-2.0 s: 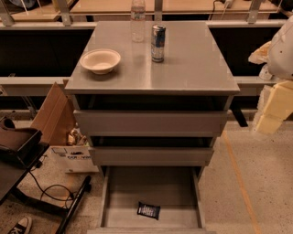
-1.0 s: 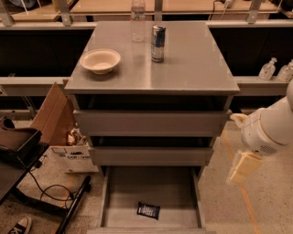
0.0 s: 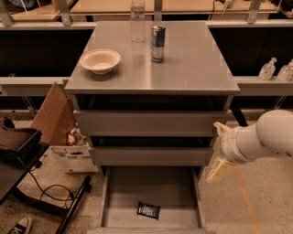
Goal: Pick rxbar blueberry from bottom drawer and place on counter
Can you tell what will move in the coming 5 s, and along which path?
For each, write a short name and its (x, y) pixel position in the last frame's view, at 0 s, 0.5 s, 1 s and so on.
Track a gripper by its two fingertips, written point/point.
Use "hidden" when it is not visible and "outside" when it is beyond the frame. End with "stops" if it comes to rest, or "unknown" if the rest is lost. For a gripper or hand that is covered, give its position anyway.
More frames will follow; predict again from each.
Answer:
robot gripper: (215, 124)/(208, 181) (210, 131)/(202, 187) (198, 149)/(188, 202) (184, 161)/(176, 208) (179, 165)/(172, 210) (173, 171)/(164, 213) (167, 179)/(157, 218) (164, 184)/(153, 220) (161, 188)/(149, 222) (158, 192)/(145, 223) (154, 192)/(141, 223)

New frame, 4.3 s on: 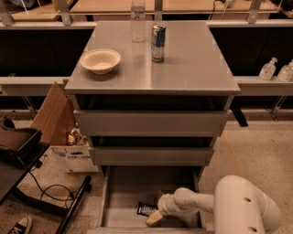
dark blue rxbar snack bar: (148, 211) (148, 211) (148, 211) (150, 207) (153, 205) stops
robot gripper: (159, 192)/(147, 223) (156, 192)/(143, 223) (154, 194)/(141, 219) (152, 195)/(143, 213) (150, 197)/(144, 209) (150, 197)/(145, 208) (150, 197)/(145, 208) (150, 197)/(145, 208) (150, 197)/(145, 208) (150, 197)/(144, 209) (150, 197)/(144, 211)

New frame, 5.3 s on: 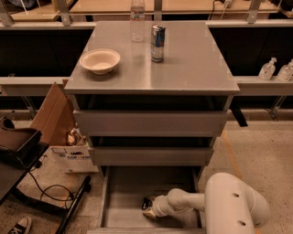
dark blue rxbar snack bar: (152, 206) (152, 206) (152, 206) (152, 206) (152, 206) (152, 206) (152, 208) (159, 210) (170, 208) (184, 201) (199, 193)
robot gripper: (150, 197)/(143, 213) (154, 195)/(142, 223) (155, 195)/(142, 226) (154, 195)/(142, 225) (152, 196)/(142, 218) (150, 198)/(143, 211) (148, 200)/(143, 211) (155, 200)/(150, 213) (164, 197)/(160, 212) (178, 189)/(173, 203) (193, 179)/(188, 193)

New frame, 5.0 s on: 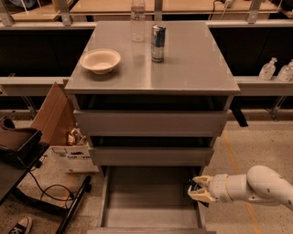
dark blue rxbar snack bar: (199, 193) (198, 189) (199, 177) (201, 143) (204, 92) (195, 66) (195, 53) (199, 52) (202, 52) (198, 56) (198, 57)
robot gripper: (193, 179)/(188, 193) (193, 175)/(187, 189) (192, 162)/(187, 176) (193, 127)/(185, 143) (194, 76)/(184, 94) (184, 51)/(176, 70) (184, 38)/(178, 59) (187, 39)/(182, 60) (191, 39)/(187, 60) (188, 44)/(184, 63) (187, 45)/(183, 64)

